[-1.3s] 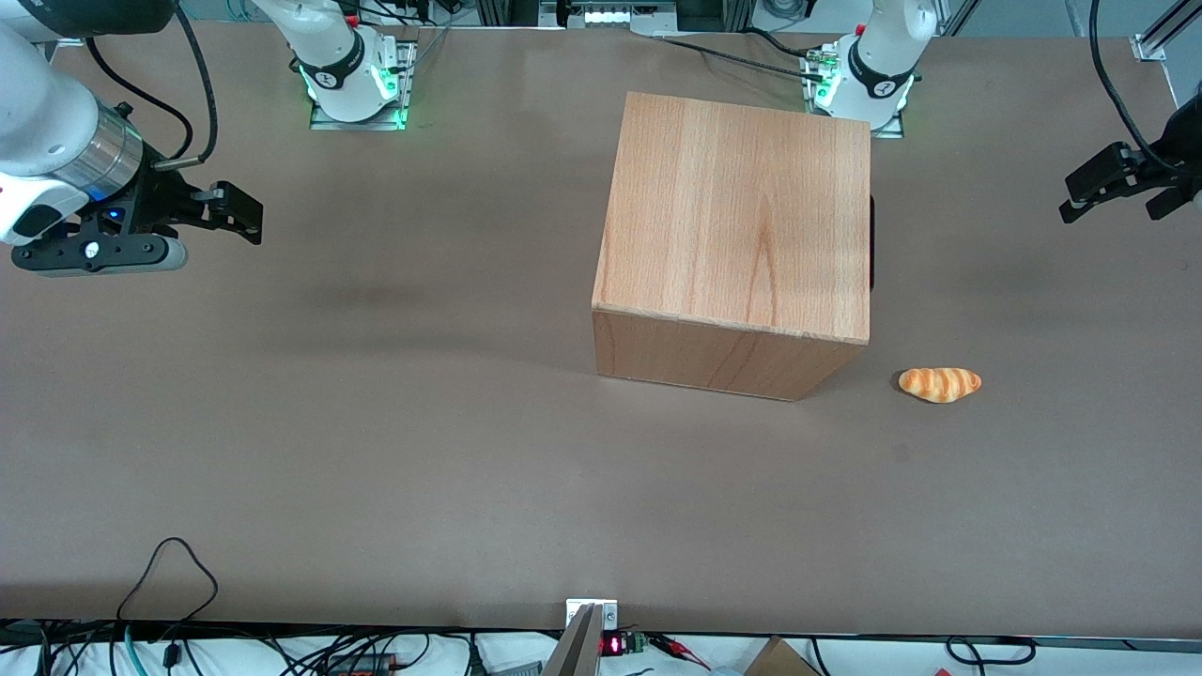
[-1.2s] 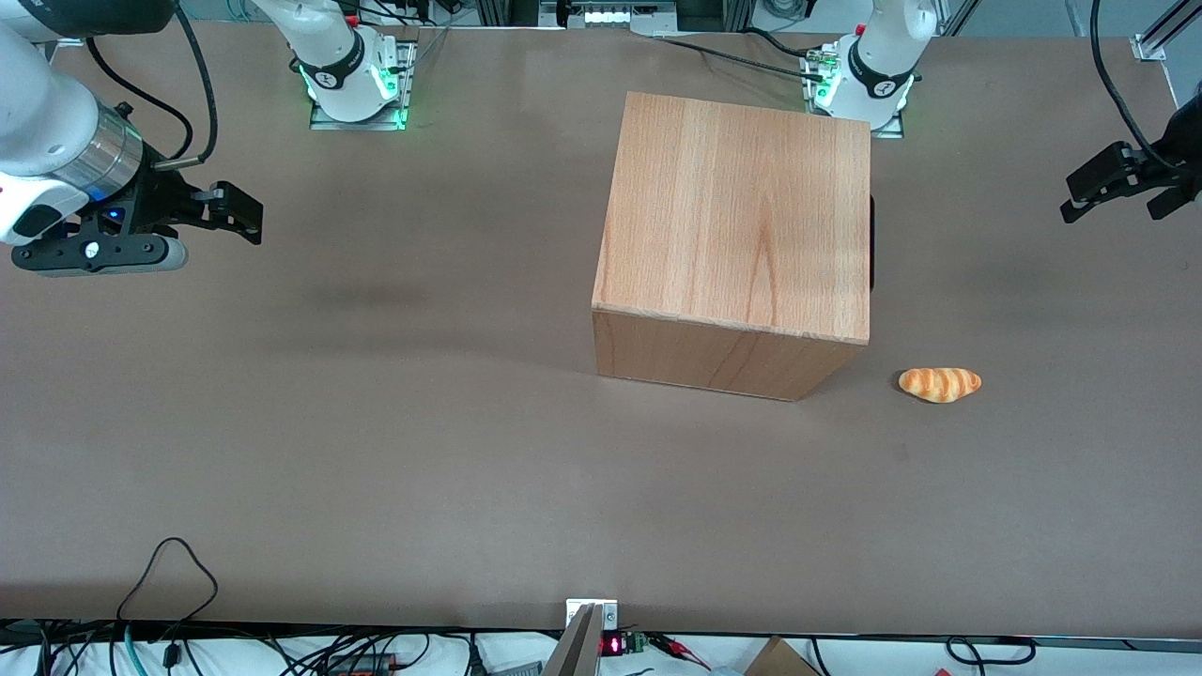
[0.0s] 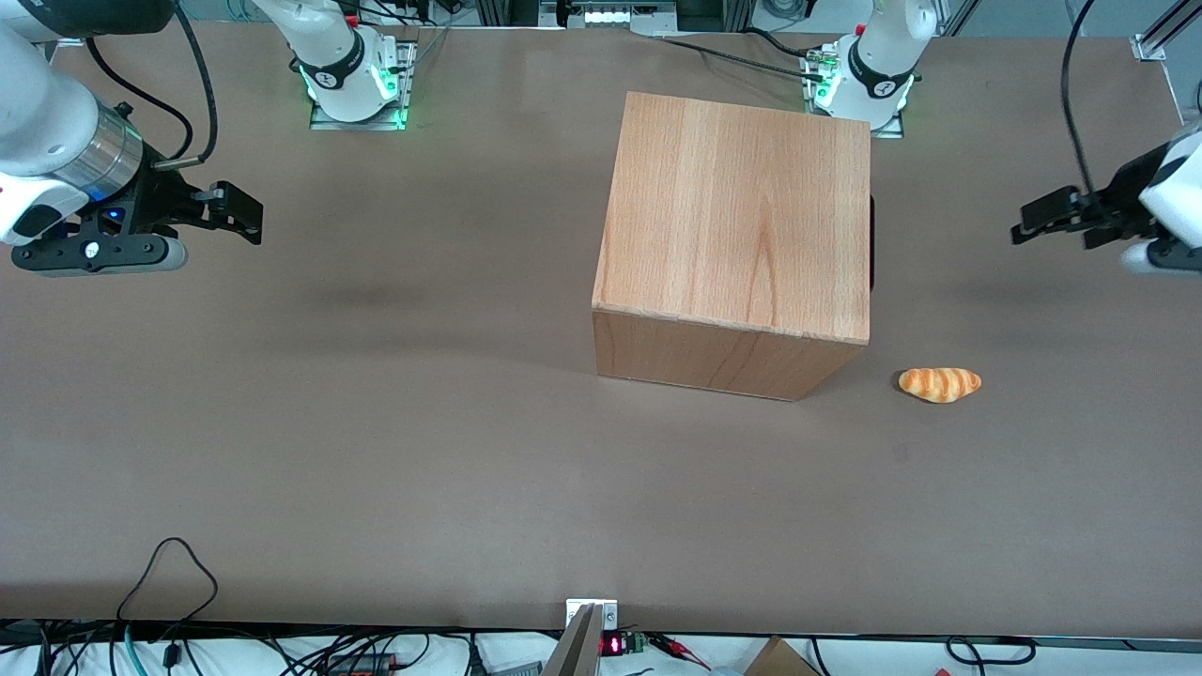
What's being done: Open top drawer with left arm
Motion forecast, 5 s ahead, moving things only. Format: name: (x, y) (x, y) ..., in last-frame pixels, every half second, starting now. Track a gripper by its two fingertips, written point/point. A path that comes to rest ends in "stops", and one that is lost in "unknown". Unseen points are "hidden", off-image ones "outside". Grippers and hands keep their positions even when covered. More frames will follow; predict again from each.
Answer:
wooden top drawer with black handle: (763, 248) (763, 248) (763, 248) (763, 248) (763, 248) (772, 248) (816, 254) (874, 259) (909, 262) (926, 263) (926, 263)
right gripper: (1012, 238)/(1022, 214) (941, 259)/(951, 238) (889, 270)/(897, 252) (871, 273)/(879, 254) (866, 276)/(872, 258) (876, 278)/(881, 264) (921, 284)/(925, 271) (979, 284)/(983, 272) (1017, 285)/(1021, 274) (1046, 286)/(1057, 269) (1108, 258)/(1125, 232)

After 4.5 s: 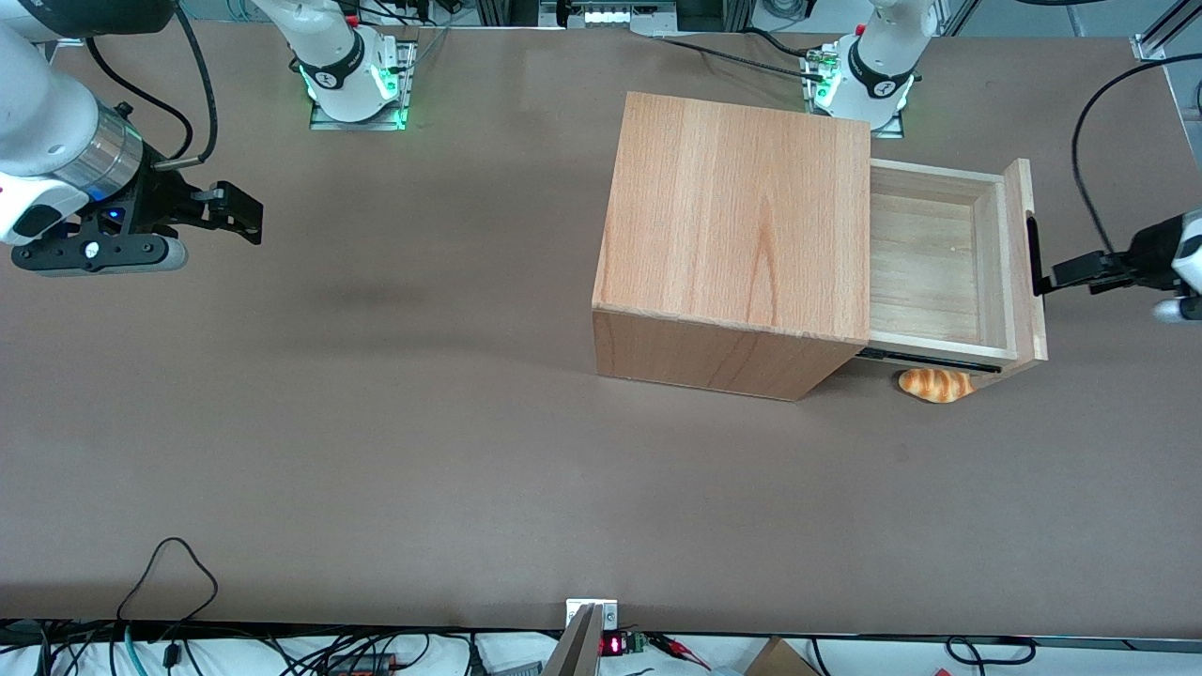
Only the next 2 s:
right gripper: (1042, 287)/(1054, 270) (1104, 259)/(1122, 234) (1152, 235)/(1174, 203) (1106, 234)/(1119, 202) (1078, 233)/(1086, 199)

